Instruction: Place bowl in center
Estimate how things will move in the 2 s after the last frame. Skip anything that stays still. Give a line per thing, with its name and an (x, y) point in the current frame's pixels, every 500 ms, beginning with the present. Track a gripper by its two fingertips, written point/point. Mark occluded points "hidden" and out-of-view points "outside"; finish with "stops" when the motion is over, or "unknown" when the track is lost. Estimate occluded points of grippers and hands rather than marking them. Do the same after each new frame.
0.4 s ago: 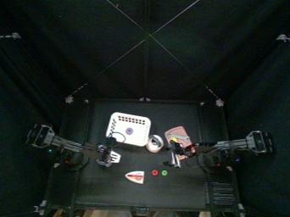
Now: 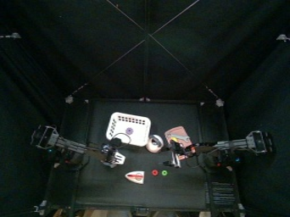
white slotted spatula: (117, 158) (130, 160) (139, 160) (140, 161) (142, 161)
left gripper: (115, 159)/(116, 155) (127, 161)/(129, 157) (136, 160)/(138, 157) (137, 161)/(139, 157) (138, 161)/(140, 158)

